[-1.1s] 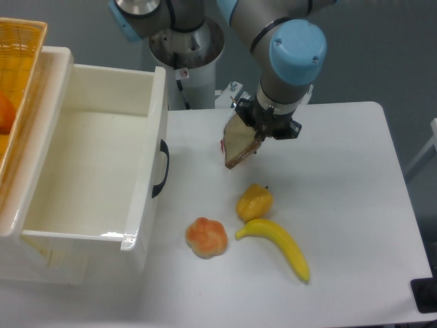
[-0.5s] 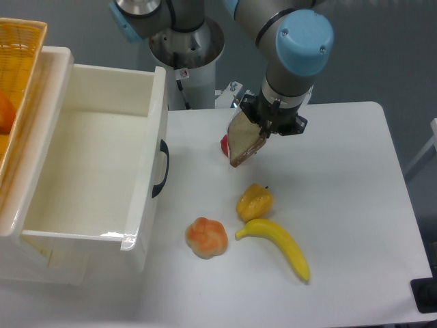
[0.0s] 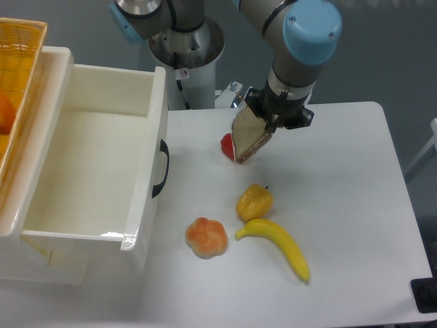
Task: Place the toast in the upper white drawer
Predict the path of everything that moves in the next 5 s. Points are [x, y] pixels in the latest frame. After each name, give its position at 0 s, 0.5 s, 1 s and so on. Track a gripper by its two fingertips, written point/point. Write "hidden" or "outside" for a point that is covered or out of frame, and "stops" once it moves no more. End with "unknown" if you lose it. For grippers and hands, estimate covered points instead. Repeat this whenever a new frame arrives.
toast slice in clear wrap: [250, 135] [251, 115] [248, 100] [238, 95] [216, 84] [186, 72] [160, 83] [143, 99] [132, 125] [122, 164] [99, 187]
gripper: [277, 130]/[273, 128] [281, 108]/[277, 106] [276, 91]/[272, 90] [270, 83]/[265, 82] [249, 67]/[244, 66] [215, 55]/[210, 54] [184, 68]/[178, 66] [170, 88]/[165, 86] [162, 100]/[154, 97] [163, 106]/[141, 97] [175, 113]/[148, 103]

